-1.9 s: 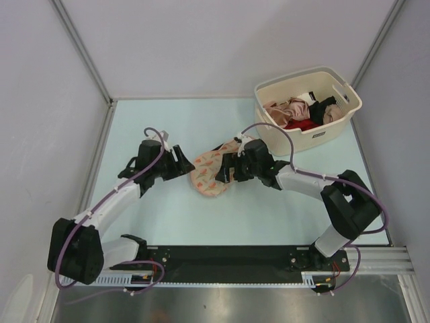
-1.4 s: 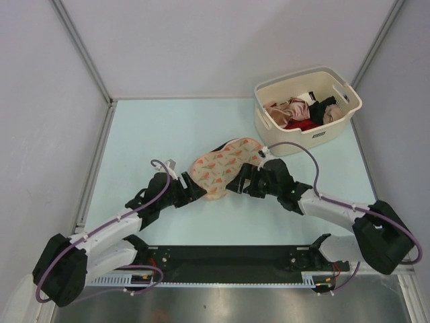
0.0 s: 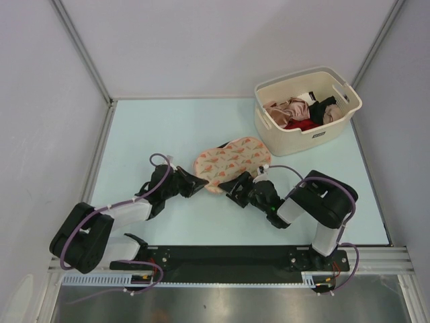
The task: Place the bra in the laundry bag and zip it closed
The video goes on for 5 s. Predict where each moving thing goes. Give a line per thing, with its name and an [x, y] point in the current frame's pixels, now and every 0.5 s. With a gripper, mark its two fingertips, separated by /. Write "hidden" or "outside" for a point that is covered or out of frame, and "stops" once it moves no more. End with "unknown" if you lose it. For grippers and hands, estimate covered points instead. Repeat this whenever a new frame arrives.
peach patterned laundry bag: [230, 163] [230, 163] [230, 161] [231, 160] [232, 160] [228, 162] [216, 161] [211, 158] [213, 157] [206, 160] [201, 161]
black bra: [228, 158] [228, 158] [228, 157] [229, 156] [230, 156] [226, 157] [213, 158] [206, 156] [208, 156] hidden hidden
robot's left gripper: [207, 181]/[207, 181] [196, 189]/[203, 183] [202, 195]/[210, 195] [208, 188]/[217, 190] [213, 184]/[213, 184] [201, 188]/[201, 188] [197, 195]/[197, 195] [213, 199]/[213, 199] [217, 196]/[217, 196] [197, 191]/[197, 191] [216, 194]/[216, 194]
robot's right gripper: [219, 184]/[227, 193] [223, 182]/[223, 183] [220, 181]/[220, 182] [220, 182]/[220, 183] [218, 180]/[219, 181] [222, 182]/[222, 183] [216, 178]/[216, 178] [221, 185]/[232, 192] [216, 189]/[216, 189] [226, 186]/[226, 186] [226, 183]/[234, 192]

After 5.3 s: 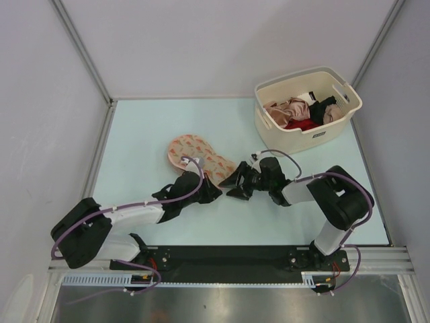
peach patterned laundry bag: [202, 161] [202, 164] [203, 169] [201, 188] [204, 188] [204, 183] [210, 168] [214, 167] [217, 166] [211, 166] [186, 169]
robot's left gripper: [221, 192]/[221, 192] [216, 190]/[216, 190] [195, 186]/[195, 186] [219, 200]/[219, 200] [223, 194]/[223, 194] [215, 196]/[215, 196] [204, 203]/[204, 203] [212, 200]/[212, 200] [215, 202]/[215, 202] [198, 196]/[198, 196] [210, 201]/[210, 201]
robot's right gripper: [220, 184]/[227, 192] [226, 184]/[226, 184] [231, 178]/[231, 178] [228, 168]/[240, 175] [221, 185]/[231, 191] [219, 177]/[219, 177] [219, 165]/[228, 170] [219, 191]/[231, 197] [215, 194]/[215, 194] [227, 186]/[227, 186] [217, 173]/[229, 179]

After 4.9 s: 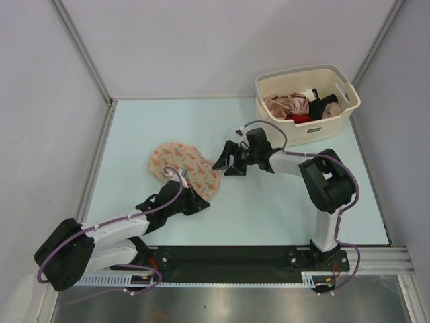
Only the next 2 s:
robot's left gripper: [208, 203]/[208, 203] [215, 197]/[215, 197] [204, 198]/[204, 198] [187, 195]/[189, 193] [189, 189]/[202, 191]
robot's right gripper: [213, 168]/[225, 173] [214, 188]/[224, 194] [217, 186]/[217, 186] [222, 182]/[232, 187] [244, 188]/[260, 188]

